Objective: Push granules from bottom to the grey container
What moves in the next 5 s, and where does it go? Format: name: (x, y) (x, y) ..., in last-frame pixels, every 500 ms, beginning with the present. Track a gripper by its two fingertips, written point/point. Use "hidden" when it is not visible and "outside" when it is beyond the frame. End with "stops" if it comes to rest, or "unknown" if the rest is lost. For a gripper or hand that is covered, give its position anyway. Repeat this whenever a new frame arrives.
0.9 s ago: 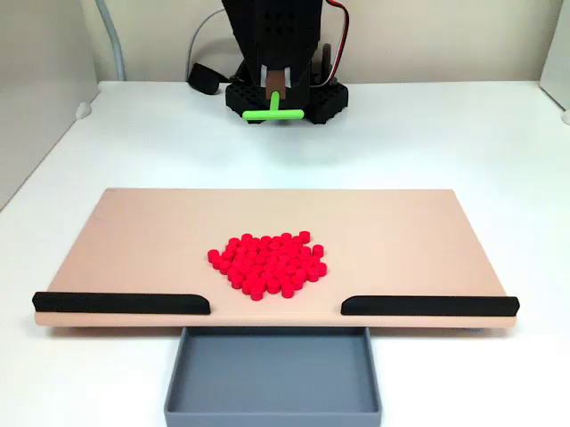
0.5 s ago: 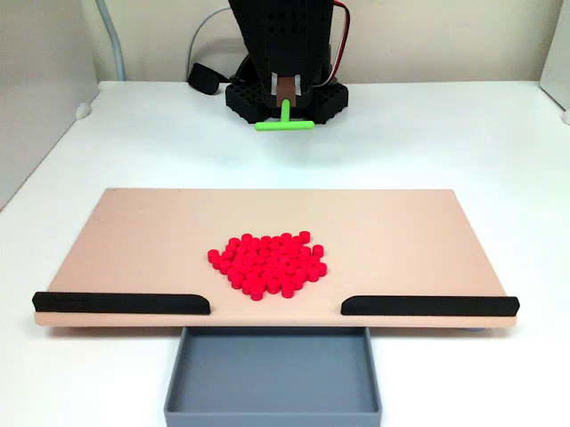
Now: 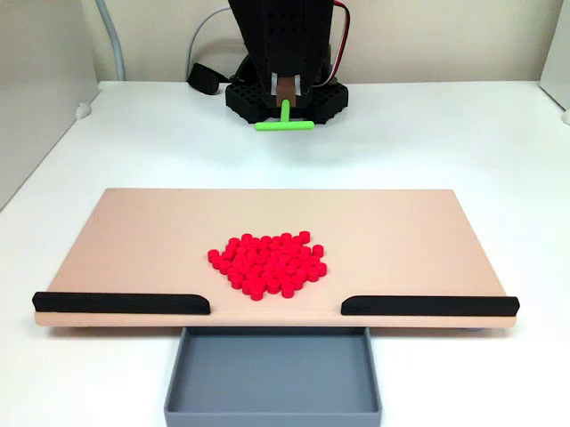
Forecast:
green T-shaped pusher with brown handle: (285, 107) (285, 107) (285, 106) (286, 102) (286, 108) (284, 136) (286, 171) (291, 198) (292, 204) (292, 211) (292, 220)
black robot gripper: (273, 89)/(297, 89) (273, 89)/(297, 89) (273, 88)/(298, 88) (273, 85)/(298, 85) (273, 91)/(298, 91) (271, 118)/(296, 118) (273, 151)/(298, 151) (278, 176)/(303, 176) (279, 182)/(305, 182) (278, 189)/(304, 189) (278, 196)/(304, 196)

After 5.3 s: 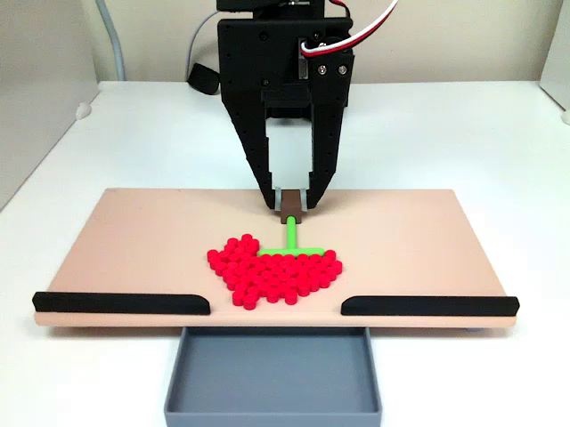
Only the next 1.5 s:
green T-shaped pusher with brown handle: (291, 225) (290, 222) (284, 183) (282, 123)
black robot gripper: (278, 201)/(304, 201) (277, 198)/(303, 198) (272, 159)/(299, 159) (269, 103)/(296, 103)

